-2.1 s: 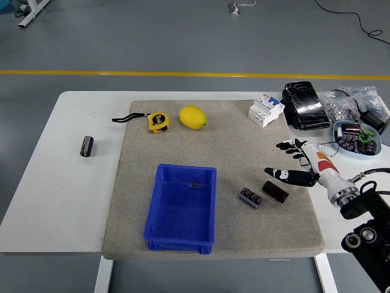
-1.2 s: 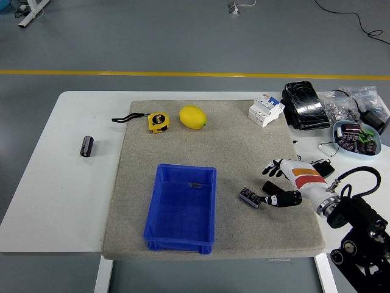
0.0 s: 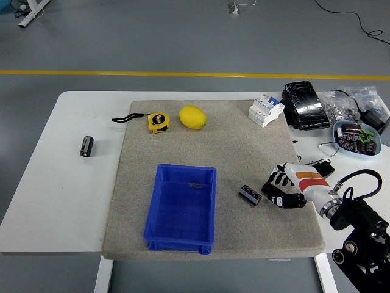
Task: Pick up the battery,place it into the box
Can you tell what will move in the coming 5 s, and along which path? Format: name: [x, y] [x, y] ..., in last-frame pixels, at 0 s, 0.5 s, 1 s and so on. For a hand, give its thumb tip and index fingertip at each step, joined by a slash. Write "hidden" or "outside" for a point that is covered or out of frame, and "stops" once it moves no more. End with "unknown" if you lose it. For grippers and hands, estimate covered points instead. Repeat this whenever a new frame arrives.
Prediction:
dark brown cylindrical battery: [275, 193] [273, 193] [274, 192] [275, 193] [275, 193] [275, 192] [275, 183] [257, 171] [213, 189] [192, 216] [186, 220]
white and black robot hand: [267, 196]/[268, 182] [266, 198]/[266, 184] [267, 199]/[266, 184] [264, 201]/[265, 179] [265, 203]/[268, 183] [268, 199]/[270, 186] [268, 190]/[268, 176] [252, 180]/[250, 165] [210, 199]/[205, 183] [191, 226]/[183, 211] [185, 226]/[177, 207]

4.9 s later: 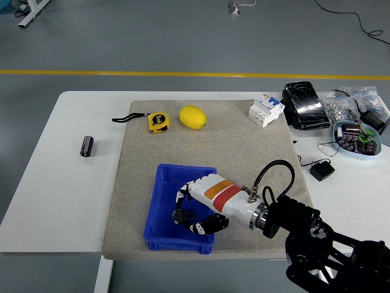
dark brown cylindrical battery: [185, 216] [194, 237] stops
white and black robot hand: [185, 226]/[177, 209] [185, 226]/[174, 199] [224, 183]/[216, 156] [250, 196]/[238, 172] [255, 204]/[239, 178] [256, 207]/[238, 181] [255, 208]/[236, 184] [253, 209]/[236, 188] [256, 207]/[241, 188] [256, 207]/[241, 188] [253, 202]/[238, 183]

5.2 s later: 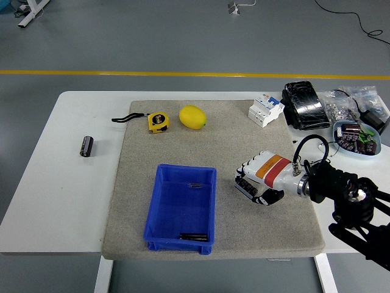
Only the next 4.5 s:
black cylindrical battery with grey stripe: [246, 188] [213, 185] [193, 195] [190, 203] [191, 208] [186, 216] [183, 218] [185, 215] [183, 219] [182, 222]
white and black robot hand: [252, 200]/[236, 181] [220, 197]/[202, 178] [202, 207]/[181, 186] [201, 210]/[175, 184] [213, 182]/[192, 143] [257, 126]/[255, 87] [328, 107]/[336, 88] [369, 122]/[377, 110] [389, 136]/[373, 125] [388, 126]/[362, 124]

